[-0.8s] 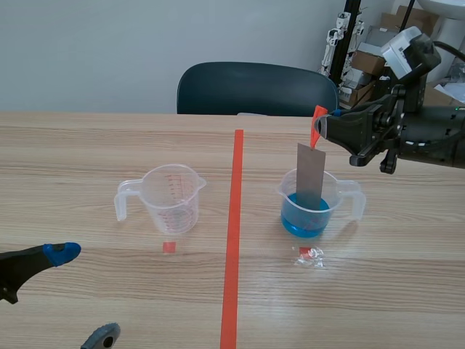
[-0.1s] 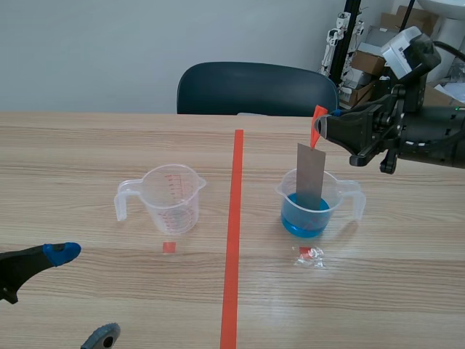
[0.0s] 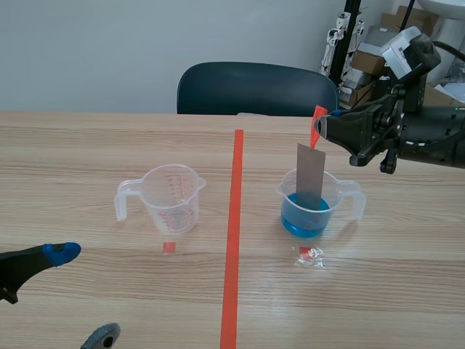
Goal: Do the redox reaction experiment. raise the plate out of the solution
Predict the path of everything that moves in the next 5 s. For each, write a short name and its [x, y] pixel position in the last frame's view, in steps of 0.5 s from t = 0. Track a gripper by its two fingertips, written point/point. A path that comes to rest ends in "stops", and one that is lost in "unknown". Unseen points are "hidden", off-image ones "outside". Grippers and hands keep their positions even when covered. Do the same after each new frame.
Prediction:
metal plate with orange tab: [311, 169] [311, 169] [310, 167] [311, 161] [316, 144] [319, 125] [324, 111] [334, 95] [346, 78] [348, 74] [347, 72]
robot's left gripper: [73, 257]/[106, 326] [73, 257]/[106, 326] [73, 257]/[106, 326] [56, 242]/[86, 295] [31, 258]/[32, 260] [87, 217]/[87, 217] [189, 210]/[189, 210] [270, 186]/[270, 186] [323, 174]/[323, 174] [315, 170]/[315, 170] [313, 161]/[313, 161]
robot's right gripper: [324, 125]/[325, 124] [324, 125]/[325, 124] [324, 123]/[325, 122] [324, 116]/[325, 115] [341, 91]/[342, 91] [341, 68]/[342, 68] [351, 42]/[352, 42] [380, 11]/[381, 10] outside outside outside

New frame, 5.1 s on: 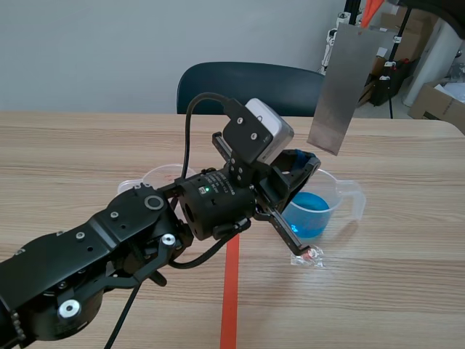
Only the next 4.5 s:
robot's left gripper: [313, 161]/[313, 161] [305, 156]/[305, 156] stops

